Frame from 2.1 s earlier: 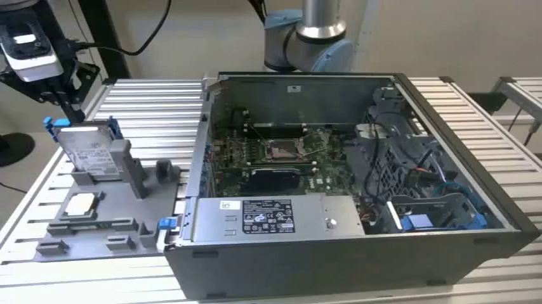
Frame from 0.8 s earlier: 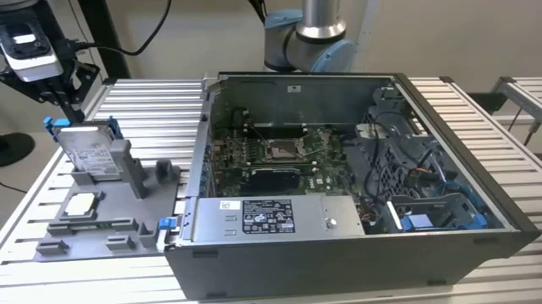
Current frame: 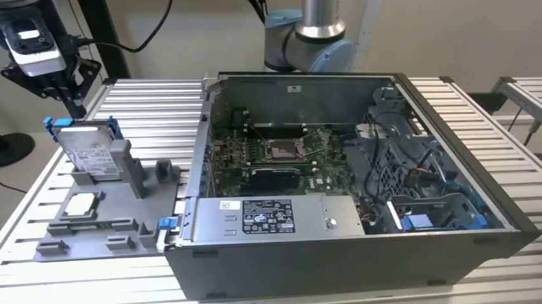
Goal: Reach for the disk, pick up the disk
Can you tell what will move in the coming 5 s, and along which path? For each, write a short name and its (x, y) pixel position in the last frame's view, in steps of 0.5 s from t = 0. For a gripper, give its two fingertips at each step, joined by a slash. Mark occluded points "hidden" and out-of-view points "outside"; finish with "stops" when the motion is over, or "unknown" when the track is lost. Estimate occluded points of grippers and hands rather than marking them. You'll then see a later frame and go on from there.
gripper: (82, 116)/(82, 116) (69, 115)/(69, 115) (62, 113)/(62, 113) (59, 112)/(59, 112) stops

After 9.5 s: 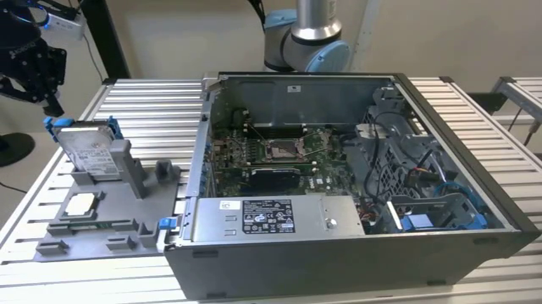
gripper: (57, 115)/(57, 115) (57, 116)/(57, 116) (57, 116)/(57, 116) (57, 116)/(57, 116) (65, 94)/(40, 127) (65, 94)/(40, 127) (65, 94)/(40, 127) (66, 95)/(41, 127) (71, 99)/(47, 132) (75, 104)/(52, 136) (77, 108)/(56, 140)

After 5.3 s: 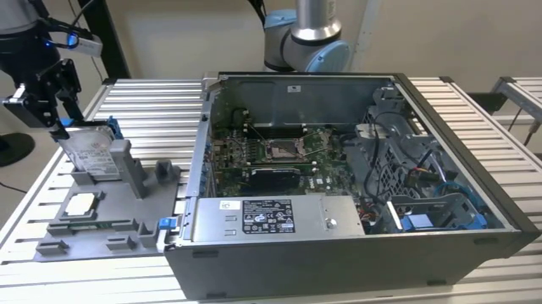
gripper: (79, 110)/(57, 142) (80, 113)/(60, 146) (82, 117)/(62, 149) (83, 121)/(65, 153) (85, 124)/(67, 157) (87, 128)/(69, 160) (88, 131)/(71, 163) (88, 131)/(71, 163) (83, 151)/(83, 151) stops

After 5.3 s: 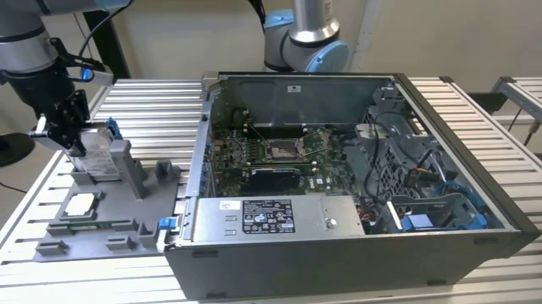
hard disk in blue caddy: (94, 152) (94, 152) (94, 151) (91, 146) (89, 141) (86, 136) (83, 128) (78, 118) (73, 107) (67, 94) (61, 82)
gripper: (83, 152)/(83, 152) (84, 152)/(84, 152) (84, 152)/(84, 152) (81, 148)/(81, 148) (77, 141)/(77, 141) (74, 135)/(74, 135) (68, 126)/(68, 126) (62, 115)/(62, 115) (56, 104)/(56, 104) (49, 92)/(49, 92) (42, 79)/(42, 79)

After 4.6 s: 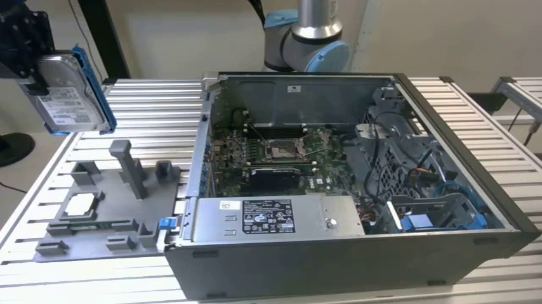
hard disk in blue caddy: (66, 92) (60, 79) (53, 67) (47, 54) (40, 41) (41, 38) (49, 38) (63, 38) (78, 38) (93, 38) (109, 38)
gripper: (48, 90)/(48, 90) (40, 77)/(40, 77) (32, 62)/(32, 62) (23, 47)/(23, 47) (15, 32)/(15, 32) (14, 31)/(14, 31) (24, 31)/(24, 31) (40, 31)/(40, 31) (59, 31)/(59, 31) (77, 31)/(77, 31) (95, 31)/(95, 31)

